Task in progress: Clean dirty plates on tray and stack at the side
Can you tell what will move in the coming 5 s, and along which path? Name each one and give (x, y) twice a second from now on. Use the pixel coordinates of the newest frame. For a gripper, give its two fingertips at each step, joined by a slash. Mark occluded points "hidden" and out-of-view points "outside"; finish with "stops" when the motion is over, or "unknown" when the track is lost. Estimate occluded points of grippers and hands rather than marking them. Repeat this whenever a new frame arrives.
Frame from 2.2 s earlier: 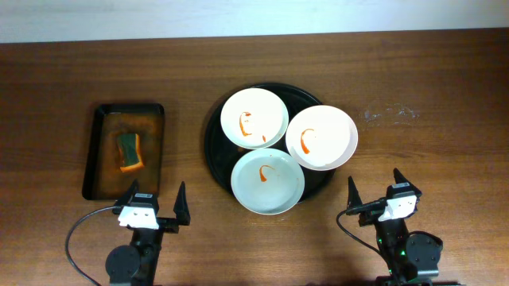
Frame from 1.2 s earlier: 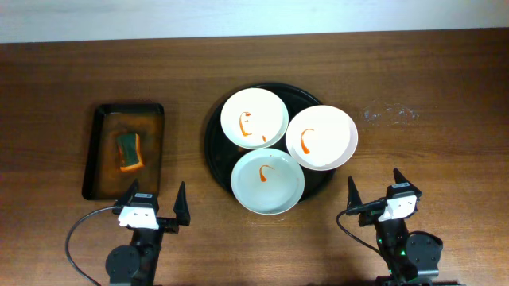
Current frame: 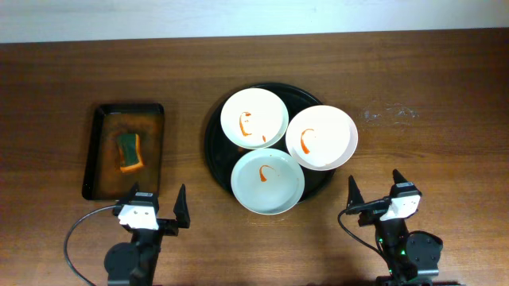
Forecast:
green and orange sponge: (130, 152) (130, 152) hidden (130, 152) (130, 152) (132, 153) (132, 151) (132, 143) (142, 137) (230, 153) (253, 164)
robot's left gripper: (140, 184)/(183, 186) (133, 177)/(177, 176) (130, 163)/(173, 161) (99, 139)/(141, 129) (118, 148)/(148, 141) (127, 155)/(137, 151) (134, 153)/(134, 153) (128, 144)/(128, 144) (143, 135)/(143, 135) (234, 152)/(234, 152) (267, 168)/(267, 168)
robot's right gripper: (352, 178)/(392, 172) (355, 177)/(395, 176) (343, 168)/(380, 167) (330, 170)/(363, 169) (329, 171)/(361, 169) (329, 171)/(361, 169) (329, 170)/(361, 169) (328, 171)/(361, 170) (328, 171)/(361, 170) (328, 180)/(357, 182) (299, 191)/(312, 193)

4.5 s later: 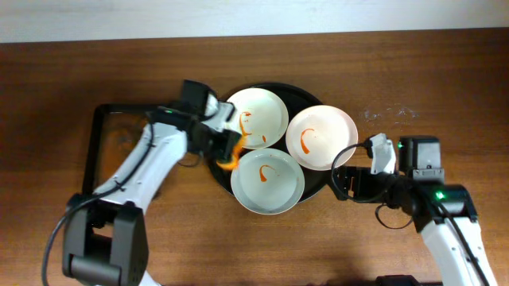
green and orange sponge: (230, 153) (253, 164) (277, 176) (278, 182) (278, 182) (273, 182) (269, 184) (255, 178) (239, 157) (223, 141) (217, 137)
pale blue plate: (267, 181) (267, 181) (267, 181) (267, 181) (267, 181) (265, 190) (265, 193) (264, 193) (266, 191) (280, 178) (312, 156)
robot's left gripper: (234, 152)/(234, 152) (267, 168)/(267, 168) (277, 175)/(277, 175) (279, 181)/(279, 181) (279, 180)/(279, 180) (275, 178)/(275, 178) (277, 190)/(277, 190) (248, 173)/(248, 173) (238, 150)/(238, 150) (222, 137)/(222, 137) (217, 135)/(217, 135)
robot's right gripper: (328, 180)/(357, 182) (299, 191)/(312, 193) (299, 191)/(306, 192) (301, 188)/(307, 189) (295, 192)/(302, 193) (300, 192)/(300, 192) (300, 191)/(300, 191) (299, 192)/(300, 192) (301, 191)/(301, 191) (313, 178)/(313, 178) (345, 147)/(346, 147)

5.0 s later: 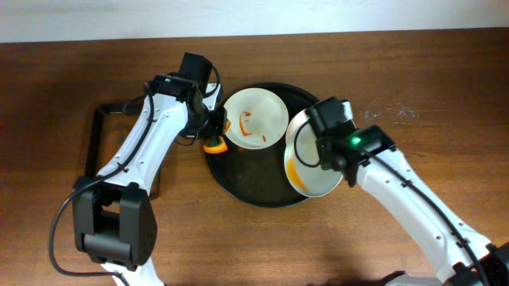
green and orange sponge: (217, 137) (217, 137) (217, 137) (217, 137) (219, 137) (222, 138) (233, 139) (265, 141) (304, 155) (308, 164) (298, 150)
pale blue plate: (315, 154) (313, 140) (314, 129) (358, 124) (402, 130) (397, 143) stops
pale pink plate: (321, 137) (321, 137) (321, 137) (321, 137) (321, 137) (321, 137) (319, 142) (316, 150) (316, 154) stops
robot's left gripper: (217, 135)/(217, 135) (218, 135)/(218, 135) (218, 135)/(218, 135) (218, 135)/(218, 135) (219, 135)/(219, 135) (224, 136)/(225, 136) (232, 137)/(233, 137) (262, 134)/(262, 134) (308, 154)/(308, 154) (312, 165)/(312, 165) (296, 144)/(296, 144)
robot's right gripper: (345, 146)/(345, 146) (331, 134)/(331, 134) (331, 130)/(331, 130) (396, 120)/(396, 120) (453, 147)/(453, 147) (398, 129)/(414, 138) (354, 137)/(365, 140) (348, 159)/(348, 159) (348, 163)/(349, 163) stops

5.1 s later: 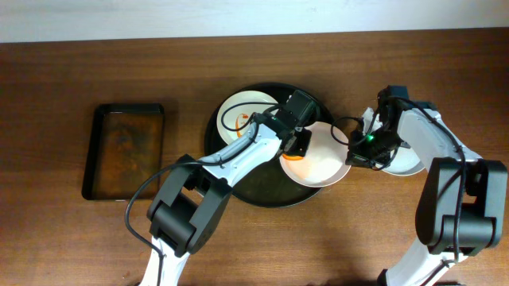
green and orange sponge: (296, 148) (289, 136) (270, 124) (241, 115) (239, 116) (237, 117) (234, 117) (232, 117) (230, 116) (230, 117) (243, 128)
pale pink plate: (315, 154) (316, 156) (323, 151) (342, 136) (365, 128) (388, 119) (406, 115) (403, 124) (400, 133) (398, 141) (398, 141)
cream white plate: (250, 121) (250, 121) (250, 121) (251, 122) (251, 122) (251, 122) (251, 122) (251, 122) (251, 123) (251, 127) (253, 138)
robot's left gripper: (296, 143)/(296, 143) (293, 116)/(293, 116) (265, 117)/(265, 117) (243, 111)/(243, 111) (243, 111)/(243, 111) (237, 115)/(237, 115) (235, 113)/(235, 113) (231, 111)/(231, 111) (229, 111)/(229, 111) (229, 111)/(229, 111) (245, 125)/(245, 125)
robot's right gripper: (348, 164)/(348, 164) (348, 164)/(348, 164) (363, 154)/(363, 154) (368, 126)/(368, 126) (361, 112)/(362, 112) (397, 118)/(397, 118) (434, 128)/(447, 134) (359, 112)/(377, 117) (287, 114)/(304, 115) (284, 136)/(284, 136) (285, 141)/(286, 141)

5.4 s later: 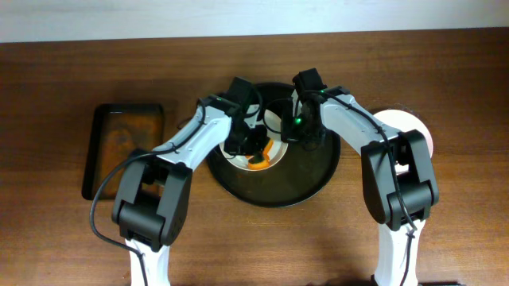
green and orange sponge: (259, 154) (270, 154) (257, 149) (245, 144) (233, 138) (209, 122) (199, 117) (208, 129) (218, 129) (224, 128) (225, 128)
cream white plate: (254, 139) (254, 140) (254, 140) (253, 139) (252, 139) (253, 144) (258, 147) (272, 145) (307, 131) (312, 127) (303, 132)
robot's left gripper: (262, 153)/(262, 153) (272, 153)/(272, 153) (252, 147)/(252, 147) (229, 135)/(229, 135) (224, 132)/(224, 132) (219, 131)/(219, 131) (195, 124)/(195, 124) (206, 123)/(206, 123) (220, 125)/(220, 125) (225, 126)/(225, 126) (225, 126)/(225, 126)
robot's right gripper: (286, 142)/(286, 142) (286, 142)/(286, 142) (286, 143)/(287, 143) (287, 144)/(287, 144) (285, 148)/(285, 148) (284, 151)/(284, 151) (290, 153)/(290, 153) (308, 144)/(308, 144) (348, 121)/(348, 121) (342, 117)/(342, 117) (338, 121)/(338, 121)

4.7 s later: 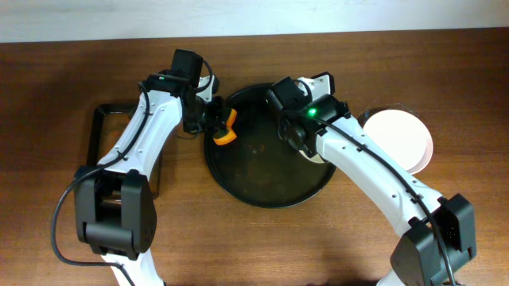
green and orange sponge: (225, 128) (225, 128) (230, 131) (233, 133) (259, 147) (286, 162) (301, 171) (271, 156) (241, 141) (217, 129) (216, 131)
cream white plate: (312, 125) (297, 137) (281, 155) (280, 165) (281, 165) (281, 165) (282, 164) (282, 164) (282, 164) (282, 164) (313, 142)
robot's left gripper: (225, 126)/(225, 126) (225, 126)/(225, 126) (231, 129)/(231, 129) (234, 131)/(234, 131) (279, 142)/(279, 142) (310, 171)/(310, 171) (307, 173)/(307, 173) (286, 144)/(286, 144) (237, 120)/(237, 120) (217, 122)/(217, 122) (216, 125)/(216, 125)
robot's right gripper: (342, 117)/(342, 117) (329, 130)/(329, 129) (311, 140)/(312, 140) (309, 151)/(321, 148) (339, 148)/(348, 150) (344, 151)/(353, 153) (344, 152)/(353, 154) (345, 153)/(353, 155) (321, 153)/(332, 153) (314, 165)/(320, 165) (331, 151)/(331, 151)

